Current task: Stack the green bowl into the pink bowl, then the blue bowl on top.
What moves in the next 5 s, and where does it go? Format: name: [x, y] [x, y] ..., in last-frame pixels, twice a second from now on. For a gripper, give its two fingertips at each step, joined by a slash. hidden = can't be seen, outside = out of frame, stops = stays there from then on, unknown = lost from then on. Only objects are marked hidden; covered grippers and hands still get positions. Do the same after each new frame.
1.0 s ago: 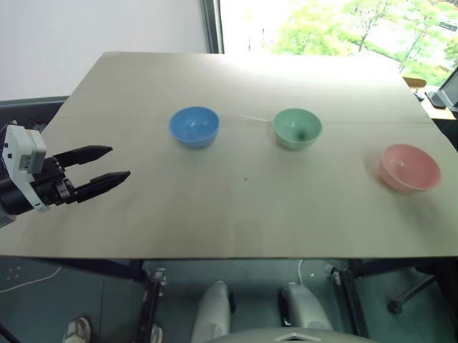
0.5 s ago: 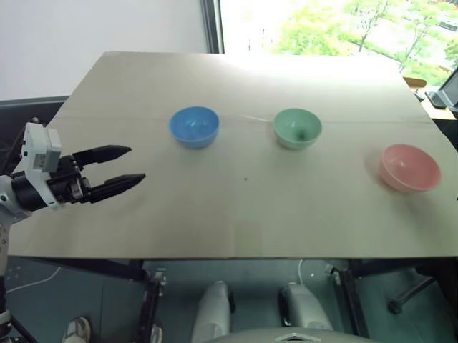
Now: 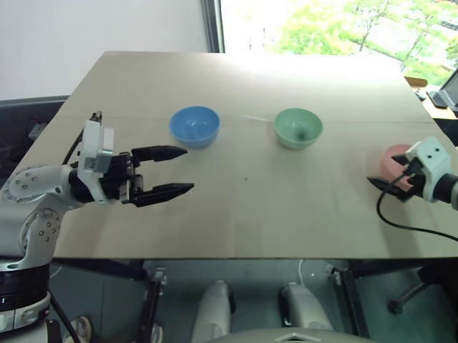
pink bowl: [410, 169] [409, 162] [348, 163] [306, 163] [294, 166] [281, 169] [271, 171] [271, 171] [267, 171] [267, 171] [271, 169]
green bowl: [297, 129] [297, 129] [297, 129] [297, 129] [297, 129] [297, 129] [297, 129] [295, 128] [291, 126] [295, 107] [280, 149]
left gripper: [188, 152]/[195, 185] [195, 149]/[204, 182] [195, 146]/[206, 179] [200, 152]/[212, 184] [196, 157]/[208, 187] [189, 162]/[203, 190] [183, 166]/[198, 193] [182, 161]/[199, 187] [178, 162]/[195, 189] [178, 160]/[195, 187] [178, 153]/[197, 179]
right gripper: [391, 157]/[366, 178] [386, 166]/[378, 172] [334, 176]/[326, 182] [294, 179]/[288, 186] [280, 181]/[275, 192] [266, 184]/[263, 199] [256, 182]/[252, 207] [308, 109]/[298, 144] [296, 127]/[292, 152] [293, 127]/[290, 135] [280, 153]/[280, 173]

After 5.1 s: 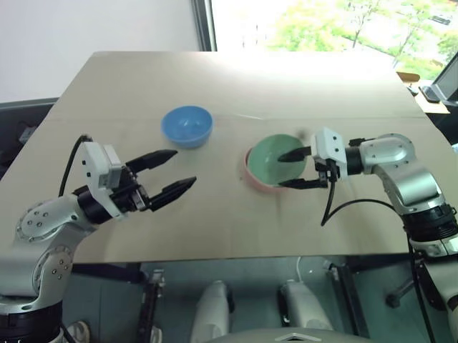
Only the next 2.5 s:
blue bowl: [187, 127] [190, 126] [193, 125] [196, 118] [238, 118] [272, 156]
left gripper: [178, 152]/[197, 177] [186, 141]/[199, 161] [197, 134]/[202, 147] [208, 133]/[211, 140] [247, 133]/[248, 143] [284, 130]/[281, 160]
right gripper: [277, 159]/[278, 184] [316, 151]/[311, 187] [368, 150]/[358, 187] [380, 135]/[366, 174] [383, 128]/[367, 165] [385, 136]/[367, 172]

